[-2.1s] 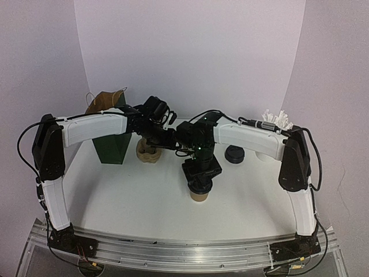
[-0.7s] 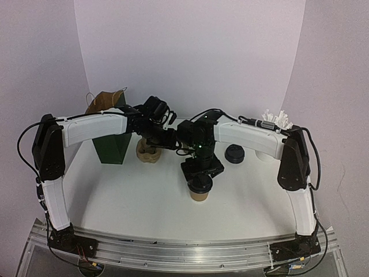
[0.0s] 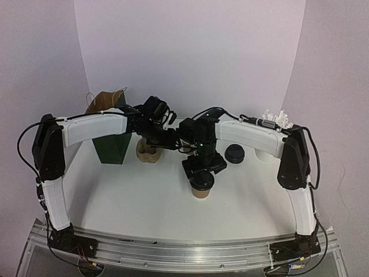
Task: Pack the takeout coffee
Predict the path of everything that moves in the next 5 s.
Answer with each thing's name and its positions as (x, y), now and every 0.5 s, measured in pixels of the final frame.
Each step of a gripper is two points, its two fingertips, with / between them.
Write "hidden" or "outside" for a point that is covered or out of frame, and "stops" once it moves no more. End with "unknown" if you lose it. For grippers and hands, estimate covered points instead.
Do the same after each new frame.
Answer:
brown coffee cup with black lid: (201, 185) (202, 184) (201, 184) (201, 184) (201, 184) (201, 184) (201, 184) (201, 184) (204, 184) (215, 183) (229, 181)
robot's right gripper: (192, 179)/(215, 173) (190, 179)/(213, 172) (191, 179)/(213, 170) (191, 181)/(211, 171) (190, 182)/(211, 172) (190, 182)/(211, 172) (191, 181)/(211, 171) (192, 181)/(210, 172) (193, 181)/(211, 172) (206, 179)/(224, 171) (222, 176)/(241, 170)

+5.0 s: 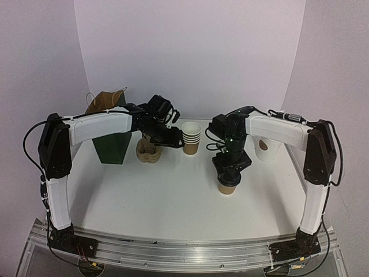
brown coffee cup with black lid: (228, 181) (242, 180) (254, 180) (264, 182) (266, 184) stops
robot's left gripper: (171, 144)/(183, 145) (172, 142)/(184, 143) (173, 142)/(185, 144) (173, 143)/(185, 144) (173, 143)/(186, 145) (174, 143)/(186, 145) (176, 134)/(188, 135) (153, 98)/(171, 99) (106, 72)/(128, 69) (92, 84)/(113, 81) (110, 88)/(129, 83)
robot's right gripper: (220, 176)/(239, 170) (234, 174)/(253, 171) (247, 173)/(266, 172) (258, 174)/(277, 176) (262, 174)/(281, 178) (260, 174)/(282, 179) (255, 142)/(277, 148) (222, 139)/(244, 142) (214, 128)/(235, 135) (183, 120)/(203, 123) (176, 131)/(197, 127)

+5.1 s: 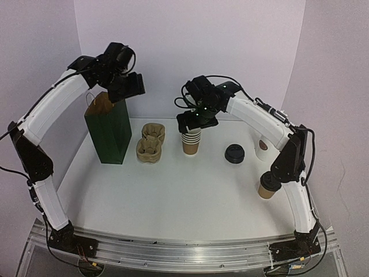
brown pulp cup carrier: (150, 141) (150, 141) (150, 141) (150, 141) (150, 141) (150, 141) (150, 141) (150, 137) (149, 136) (149, 135) (152, 130)
robot's left gripper: (124, 96)/(143, 91) (141, 137)/(154, 126) (145, 143)/(152, 132) (147, 142)/(153, 130) (149, 145)/(152, 137) (149, 143)/(151, 137) (149, 143)/(152, 137) (150, 141)/(151, 139) (150, 140)/(151, 138) (149, 134)/(150, 132) (152, 125)/(153, 123)
robot's right gripper: (181, 130)/(202, 125) (193, 120)/(216, 115) (195, 125)/(217, 119) (193, 126)/(215, 120) (193, 127)/(215, 121) (193, 127)/(215, 121) (193, 127)/(215, 122) (193, 127)/(215, 122) (193, 127)/(215, 122) (193, 127)/(215, 122) (195, 120)/(217, 115)

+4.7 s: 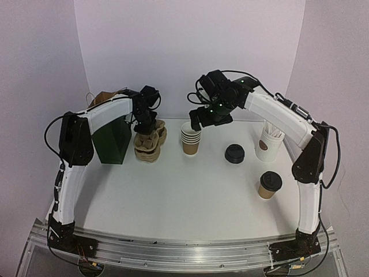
brown pulp cup carrier: (149, 134) (154, 130) (164, 139) (197, 160) (215, 179) (219, 184) stops
robot's left gripper: (149, 132)/(150, 130) (156, 126)/(157, 124) (163, 137)/(165, 135) (196, 159)/(198, 159) (214, 178)/(216, 179) (217, 180)/(225, 183) (214, 134)/(224, 137) (127, 62)/(150, 56) (104, 88)/(129, 88) (104, 111)/(122, 111) (114, 113)/(114, 113)
robot's right gripper: (193, 127)/(215, 122) (199, 116)/(222, 111) (219, 106)/(242, 103) (228, 108)/(252, 105) (242, 110)/(267, 109) (247, 109)/(272, 109) (251, 109)/(275, 111) (236, 112)/(259, 115) (233, 110)/(255, 114) (231, 107)/(253, 111) (229, 109)/(251, 112)

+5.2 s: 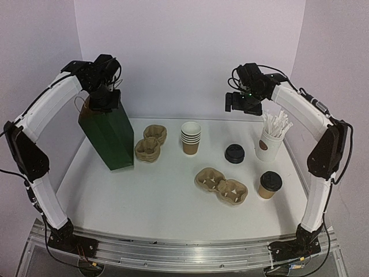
green paper bag: (109, 129) (113, 147) (137, 158) (152, 163) (154, 162) stops
robot's left gripper: (113, 110)/(113, 110) (112, 125)/(112, 125) (144, 152)/(144, 152) (168, 153)/(169, 153) (175, 127)/(191, 128) (164, 98)/(180, 95) (133, 87)/(149, 81) (137, 97)/(153, 92) (137, 99)/(153, 94) (139, 103)/(155, 99) (135, 106)/(150, 101)
robot's right gripper: (227, 109)/(248, 112) (221, 111)/(242, 115) (223, 120)/(244, 124) (228, 136)/(249, 142) (222, 167)/(242, 175) (212, 181)/(227, 189) (212, 184)/(223, 189) (217, 182)/(224, 186) (217, 183)/(226, 187) (218, 186)/(226, 188) (223, 182)/(224, 182)

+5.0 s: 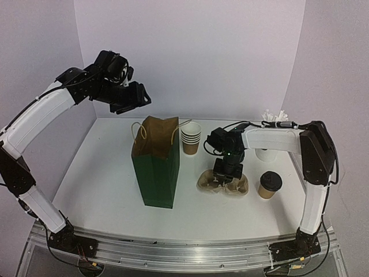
brown pulp cup carrier: (223, 182) (217, 140) (206, 101) (195, 92) (188, 91) (182, 92) (165, 108) (159, 121) (164, 132) (169, 138) (168, 143)
green paper bag: (157, 161) (156, 161) (154, 160) (157, 161) (155, 160) (156, 160) (158, 159) (159, 159) (160, 161) (164, 163) (165, 163)
robot's left gripper: (135, 106)/(150, 101) (131, 107)/(146, 101) (129, 134)/(145, 130) (123, 118)/(141, 112) (133, 132)/(149, 129) (143, 133)/(143, 133) (145, 128)/(145, 128) (147, 128)/(147, 128) (149, 131)/(149, 131) (153, 133)/(153, 133) (156, 134)/(156, 134)
robot's right gripper: (223, 182)/(224, 182) (222, 129)/(222, 129) (214, 94)/(214, 94) (198, 90)/(198, 90) (192, 88)/(192, 88) (187, 90)/(187, 90) (169, 100)/(169, 100) (162, 121)/(162, 121) (168, 132)/(168, 132) (174, 136)/(174, 136) (173, 146)/(173, 146)

